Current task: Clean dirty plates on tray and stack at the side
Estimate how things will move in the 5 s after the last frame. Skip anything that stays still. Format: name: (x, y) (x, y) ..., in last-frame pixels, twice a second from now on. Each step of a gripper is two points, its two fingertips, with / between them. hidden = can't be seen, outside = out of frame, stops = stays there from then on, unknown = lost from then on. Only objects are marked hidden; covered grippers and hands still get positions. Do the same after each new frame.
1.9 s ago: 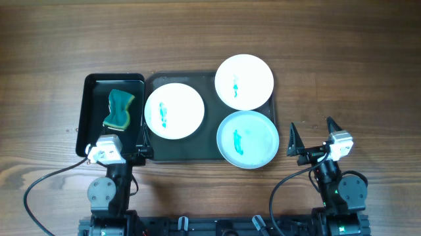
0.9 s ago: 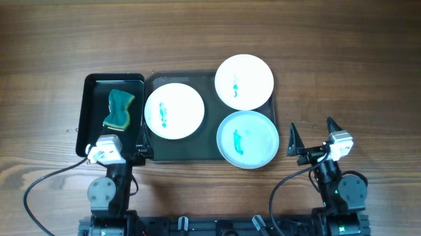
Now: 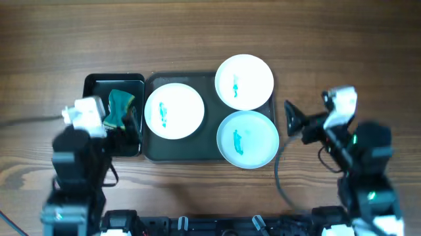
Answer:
green and yellow sponge: (118, 109) (118, 109) (118, 109) (118, 109) (118, 109) (118, 112) (132, 114) (157, 115) (181, 116) (185, 113) (188, 112)
white plate: (174, 111) (174, 111) (174, 112) (174, 113) (174, 113) (173, 113) (176, 111) (180, 110) (185, 109) stops
robot's left gripper: (93, 116)/(131, 109) (113, 106)/(147, 99) (90, 108)/(123, 92) (86, 110)/(119, 93) (97, 114)/(123, 105) (118, 105)/(120, 105) (118, 92)/(118, 92) (164, 96)/(164, 96) (179, 102)/(179, 102) (179, 106)/(179, 106) (181, 111)/(181, 111)
robot's right gripper: (286, 102)/(321, 94) (271, 83)/(294, 81) (217, 94)/(227, 95) (200, 111)/(205, 111) (201, 111)/(202, 111) (201, 110)/(201, 110) (201, 110)/(201, 110) (215, 109)/(215, 109) stops

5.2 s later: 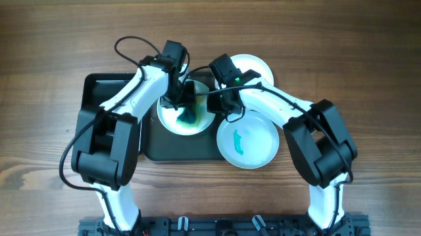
green and yellow sponge: (189, 112) (165, 104) (132, 106) (115, 107) (124, 105) (139, 102) (145, 100) stops
white plate: (186, 108) (186, 108) (185, 101) (188, 89) (203, 78) (259, 79) (323, 92) (314, 100) stops
light blue plate: (248, 139) (248, 139) (248, 139) (248, 139) (248, 139) (248, 139) (248, 139) (248, 139) (248, 139) (246, 142) (201, 122)
robot's left gripper: (188, 103)/(188, 103) (161, 97)/(161, 97) (113, 96)/(114, 96) (108, 97)/(109, 97) (116, 97)/(116, 97) (137, 91)/(137, 91) (141, 89)/(142, 89) stops
robot's right gripper: (215, 109)/(215, 109) (215, 108)/(215, 109) (214, 97)/(214, 97) (211, 85)/(212, 85) (209, 83)/(210, 83) (313, 72)/(314, 72) (344, 110)/(344, 110) (309, 116)/(317, 122) (277, 137)/(285, 138) (278, 143)/(278, 143) (225, 115)/(226, 115)

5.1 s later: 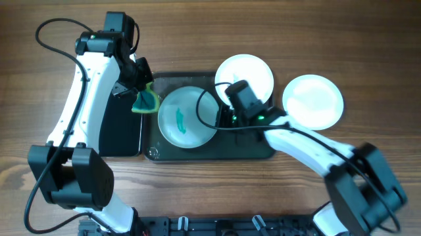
green and yellow sponge: (145, 99) (152, 102) (168, 108) (183, 123) (178, 128) (182, 122) (185, 122) (176, 122) (153, 107) (130, 101) (130, 101)
light blue plate: (189, 117) (189, 122) (188, 120) (188, 121) (185, 121) (186, 120) (185, 122) (186, 124) (187, 120) (189, 120) (202, 97)
robot's left gripper: (142, 88)/(142, 88) (143, 87)/(143, 87) (166, 99)/(166, 99) (187, 116)/(187, 116) (171, 120)/(171, 120) (204, 112)/(204, 112) (167, 118)/(167, 118) (197, 115)/(197, 115) (151, 97)/(151, 97) (124, 92)/(124, 92) (124, 92)/(124, 92)
robot's right gripper: (219, 118)/(219, 118) (215, 115)/(221, 116) (216, 120)/(217, 120) (217, 120)/(217, 121) (214, 121)/(215, 121) (216, 121)/(216, 121) (213, 122)/(213, 122) (215, 121)/(215, 121) (215, 121)/(216, 121) (217, 111)/(218, 111) (218, 94)/(218, 94)

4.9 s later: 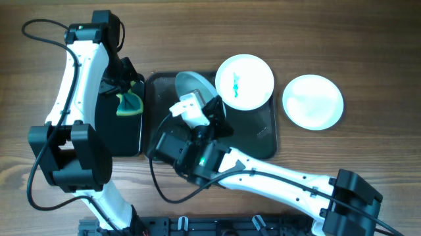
green and yellow sponge: (130, 101) (133, 101) (145, 100) (172, 100) (176, 101) (176, 101) (176, 102) (176, 101) (177, 100) (177, 101) (184, 113)
light blue plate: (201, 100) (214, 90) (244, 82) (310, 93) (313, 102) stops
white plate: (244, 82) (244, 82) hidden (244, 82) (244, 82) (243, 83) (241, 86) (212, 103) (195, 112) (193, 109) (193, 108)
robot's left gripper: (124, 92)/(124, 92) (124, 92)/(124, 92) (133, 91)/(134, 91) (175, 87)/(175, 87) (175, 87)/(175, 87) (176, 89)/(176, 89) (175, 90)/(176, 90) (177, 88)/(177, 88) (177, 87)/(177, 87) (177, 87)/(177, 87) (183, 103)/(183, 103)
robot's right gripper: (219, 97)/(219, 97) (215, 95)/(215, 95) (260, 82)/(260, 82) (346, 109)/(346, 109) (314, 82)/(327, 89) (275, 65)/(285, 67) (270, 81)/(271, 81) (236, 103)/(237, 103) (223, 107)/(230, 108) (221, 111)/(221, 111) (220, 110)/(221, 111)

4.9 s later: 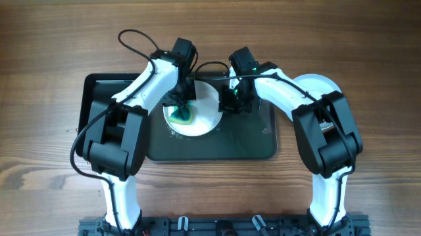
green and yellow sponge: (181, 113) (204, 116) (186, 112) (201, 108) (192, 105) (162, 110) (134, 94) (134, 94) (134, 94) (134, 94) (129, 95)
white plate: (193, 108) (193, 107) (192, 106) (192, 107) (191, 108) (194, 111) (209, 108) (232, 92) (229, 92) (261, 77) (315, 100)
robot's left gripper: (181, 103)/(181, 103) (211, 111)/(211, 111) (171, 107)/(171, 107) (211, 99)/(211, 99) (181, 93)/(181, 93) (165, 100)/(165, 100) (126, 82)/(126, 82) stops
robot's right gripper: (220, 110)/(221, 111) (221, 110)/(221, 110) (219, 110)/(219, 110) (220, 111)/(220, 111) (219, 110)/(219, 110) (218, 113)/(218, 113) (238, 103)/(238, 103) (254, 86)/(254, 86) (247, 88)/(247, 88) (300, 81)/(300, 81) (342, 112)/(344, 114)

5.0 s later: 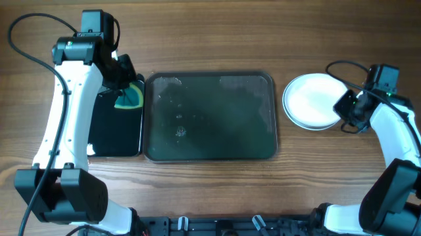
green and yellow sponge: (129, 95) (114, 105) (117, 111) (118, 106) stops
robot's left gripper: (123, 83)/(123, 83) (111, 93)/(112, 93) (99, 108)/(132, 104) (81, 73)/(118, 66) (81, 73)/(118, 66) (82, 73)/(119, 65) (82, 73)/(119, 66) (82, 73)/(119, 66) (73, 71)/(114, 63) (104, 115)/(140, 114) (108, 126)/(143, 124)
robot's right gripper: (342, 112)/(344, 114) (320, 92)/(340, 104) (316, 90)/(338, 101) (344, 96)/(386, 104) (348, 94)/(395, 97) (300, 116)/(337, 110) (291, 124)/(324, 119) stops

